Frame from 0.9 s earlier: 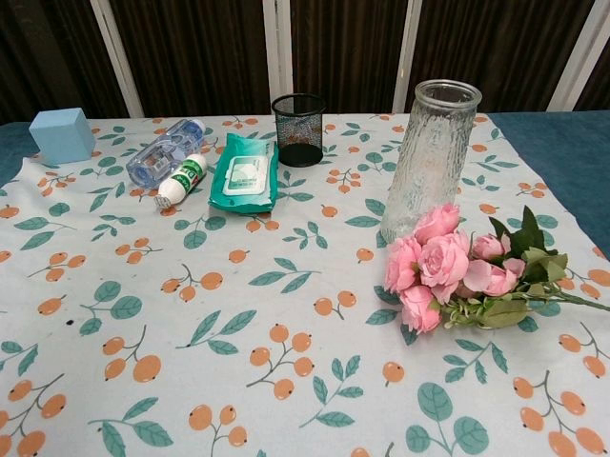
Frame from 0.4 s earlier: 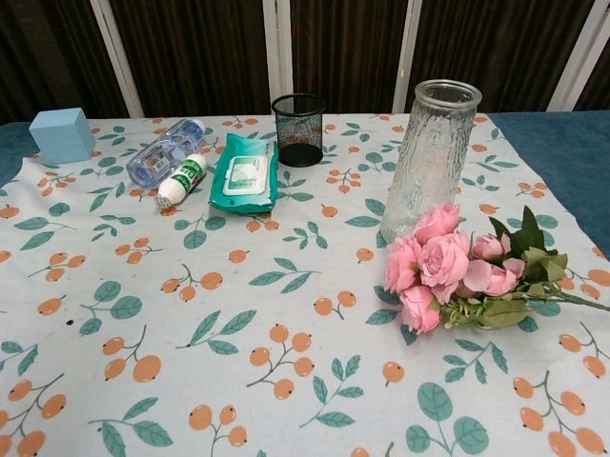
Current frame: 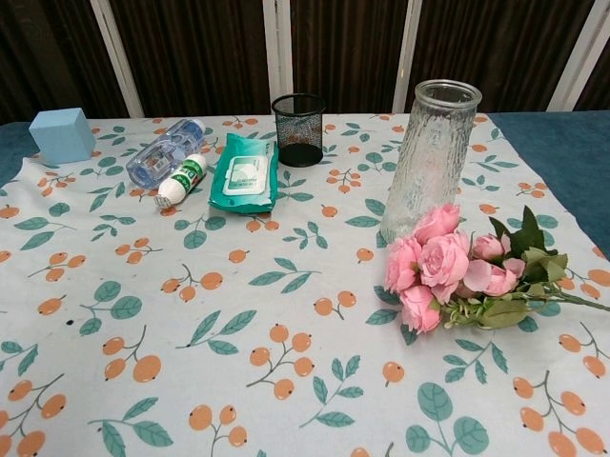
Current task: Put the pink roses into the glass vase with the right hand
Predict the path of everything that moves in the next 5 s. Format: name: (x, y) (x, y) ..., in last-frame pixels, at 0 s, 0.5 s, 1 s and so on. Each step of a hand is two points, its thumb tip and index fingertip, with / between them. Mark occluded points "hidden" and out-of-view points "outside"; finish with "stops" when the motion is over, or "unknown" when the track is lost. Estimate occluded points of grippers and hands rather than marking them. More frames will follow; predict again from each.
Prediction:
pink rose bouquet: (477, 271) (477, 271) (477, 271) (474, 277) (481, 269) (562, 107) hidden (527, 43) (464, 34) (476, 29) (505, 40)
robot hand with orange fingertips: outside (608, 248)/(600, 152) (527, 304)/(494, 197) (474, 321)/(445, 233) (463, 293)/(456, 234) (537, 142)/(543, 84) outside outside outside outside outside

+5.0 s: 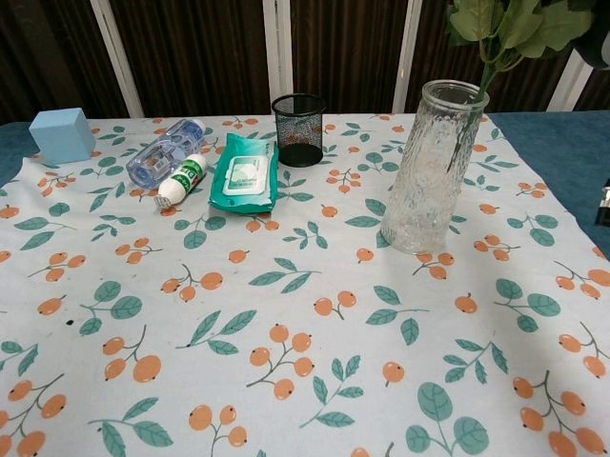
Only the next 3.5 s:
pink rose bouquet: (505, 40) (489, 47) (457, 49) (454, 59) stops
robot hand with orange fingertips: outside outside outside (438, 4)/(457, 0) (430, 17)/(452, 6) (470, 54)/(496, 13) (494, 76)/(522, 18) outside

